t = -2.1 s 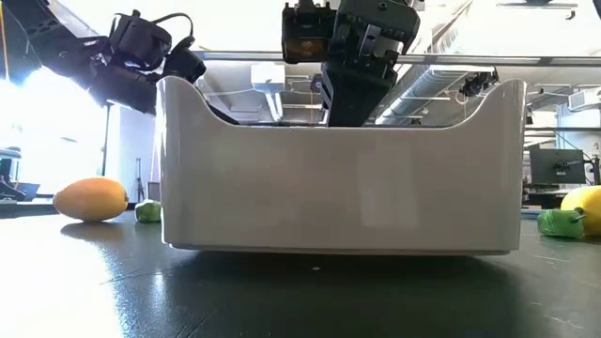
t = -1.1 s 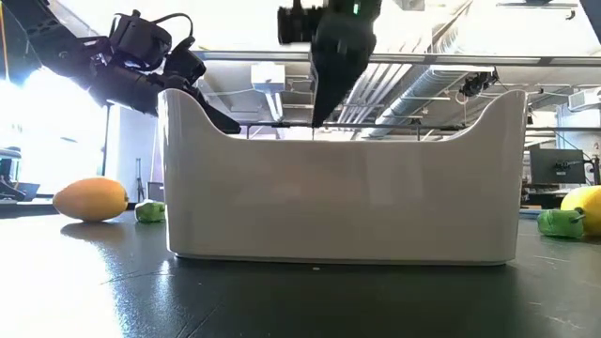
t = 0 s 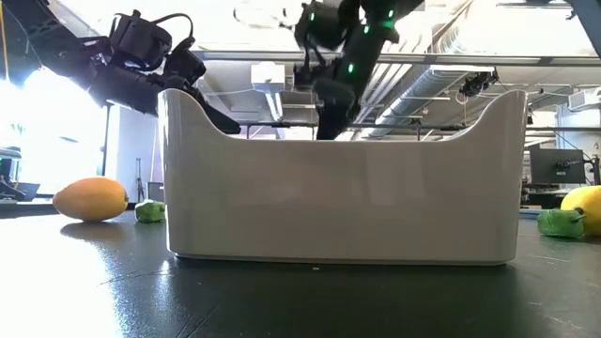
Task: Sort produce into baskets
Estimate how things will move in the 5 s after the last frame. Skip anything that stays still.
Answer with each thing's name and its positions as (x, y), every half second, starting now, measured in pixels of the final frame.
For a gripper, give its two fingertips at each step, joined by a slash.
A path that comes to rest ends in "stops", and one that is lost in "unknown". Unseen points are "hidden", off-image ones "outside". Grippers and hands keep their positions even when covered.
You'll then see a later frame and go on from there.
red strawberry: hidden hidden hidden hidden hidden hidden hidden hidden (576, 179) (346, 135) hidden
left gripper: (240, 130)/(235, 128) (240, 131)/(235, 129) (239, 133)/(234, 131) (239, 134)/(234, 132) (241, 133)/(235, 131) (241, 131)/(236, 130) (241, 131)/(236, 129) (241, 129)/(236, 127) (241, 127)/(236, 125) (242, 122)/(236, 122) (223, 145)/(226, 141)
right gripper: (318, 150)/(320, 146) (334, 127)/(331, 123) (458, 101)/(421, 84) (573, 66)/(498, 44) (584, 47)/(499, 38) outside outside outside (584, 180)/(565, 176) (369, 138)/(373, 135) (326, 161)/(334, 158)

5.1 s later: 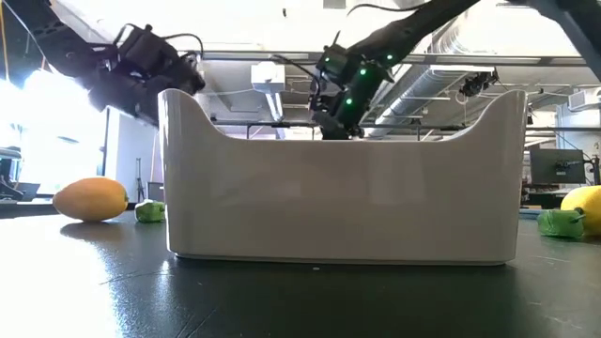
left gripper: (218, 150)/(224, 146) (210, 170)/(220, 166) (202, 191)/(216, 186) (199, 180)/(215, 176) (196, 170)/(214, 165) (180, 131)/(199, 130) (161, 126)/(186, 128) (145, 165)/(174, 165) (131, 212)/(160, 208) (155, 193)/(180, 190) (178, 173)/(200, 171)
right gripper: (323, 167)/(331, 165) (324, 168)/(332, 165) (325, 168)/(333, 165) (332, 139)/(339, 137) (338, 110)/(344, 108) (331, 94)/(337, 92) (325, 93)/(331, 91) (326, 96)/(331, 94) (327, 98)/(332, 96) (328, 105)/(334, 103) (330, 112)/(335, 111)

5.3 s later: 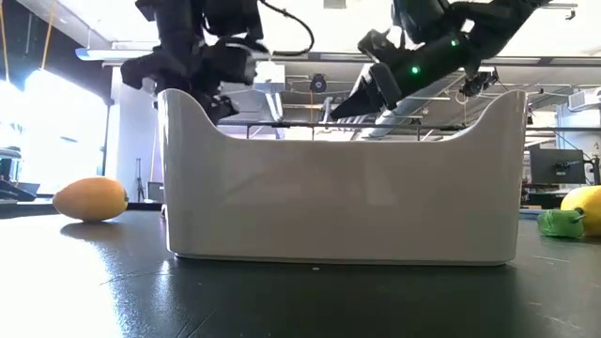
green pepper: hidden (261, 100) (292, 101) (292, 120) hidden hidden hidden hidden hidden hidden hidden
left gripper: (193, 161)/(212, 160) (261, 102)/(277, 85) (292, 103)/(307, 84) (294, 130)/(317, 107) (303, 138)/(315, 105) (296, 81)/(279, 79) (256, 93)/(222, 99) (247, 115)/(224, 118) (239, 138)/(225, 136) stops
right gripper: (331, 116)/(336, 115) (341, 118)/(347, 118) (342, 119)/(347, 118) (342, 119)/(348, 118) (343, 121)/(349, 120) (348, 126)/(353, 125) (370, 146)/(374, 144) (399, 174)/(393, 172) (427, 202)/(411, 199) (424, 210)/(415, 208) (428, 194)/(420, 192)

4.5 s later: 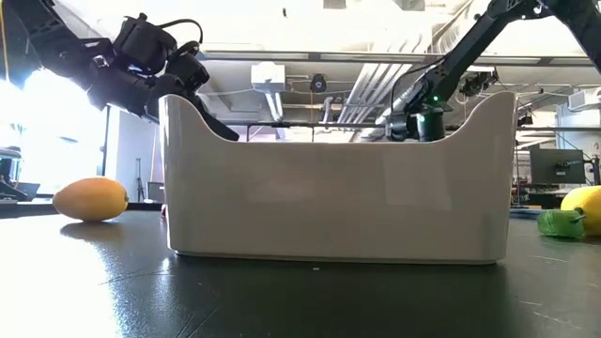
red strawberry: (169, 210) (169, 210) (169, 210) (169, 210) (169, 210) (169, 210) (169, 210) (169, 210) (169, 210) (208, 187) (247, 164)
left gripper: (239, 138)/(225, 136) (239, 139)/(225, 137) (239, 139)/(225, 137) (239, 139)/(225, 137) (239, 142)/(225, 139) (216, 165)/(215, 157) (192, 188)/(203, 182) (178, 200)/(192, 196) (166, 209)/(180, 208) (205, 188)/(217, 186) (244, 166)/(254, 163)
right gripper: (424, 210)/(415, 208) (428, 194)/(420, 192) (404, 177)/(396, 175) (365, 178)/(359, 175) (357, 189)/(347, 183) (340, 148)/(340, 143) (347, 121)/(351, 118) (355, 110)/(359, 107) (361, 100)/(365, 98) stops

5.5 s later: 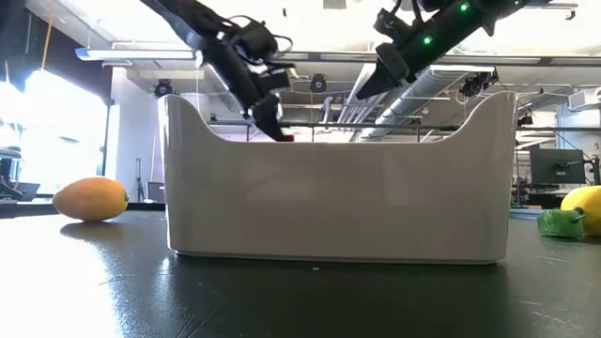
green pepper: hidden hidden hidden hidden hidden hidden hidden hidden (384, 117) (376, 58) (366, 96)
left gripper: (283, 145)/(290, 141) (283, 165)/(292, 162) (283, 182)/(293, 178) (278, 173)/(291, 169) (269, 140)/(271, 136) (250, 138)/(244, 138) (230, 137)/(218, 140) (222, 144)/(210, 145) (216, 153)/(207, 150) (216, 151)/(207, 148) (216, 148)/(207, 145)
right gripper: (357, 98)/(362, 95) (356, 97)/(360, 94) (358, 100)/(362, 97) (375, 121)/(378, 116) (403, 147)/(395, 141) (416, 176)/(401, 171) (428, 205)/(406, 201) (405, 168)/(401, 165) (374, 115)/(393, 113) (359, 46)/(385, 56) (342, 115)/(366, 117)

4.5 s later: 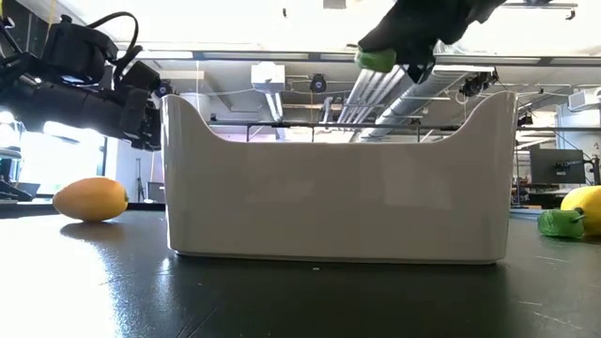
green pepper: (376, 58) (366, 96) hidden hidden hidden hidden hidden hidden hidden hidden hidden
yellow lemon: (592, 210) (592, 210) (592, 210) (592, 210) (592, 210) (595, 210) (592, 208) (519, 125) (360, 110) (316, 131) hidden
green pepper: (561, 223) (561, 223) (561, 223) (561, 223) (561, 223) (561, 223) (550, 223) (537, 223) stops
right gripper: (359, 46)/(385, 56) (342, 115)/(366, 117) (334, 152)/(351, 142) (393, 151)/(392, 136) (544, 164)/(508, 156) (596, 201)/(568, 189) (599, 205)/(571, 195) (530, 123)/(508, 116) (363, 109)/(360, 105) (316, 143)/(317, 136) (315, 163)/(317, 155)

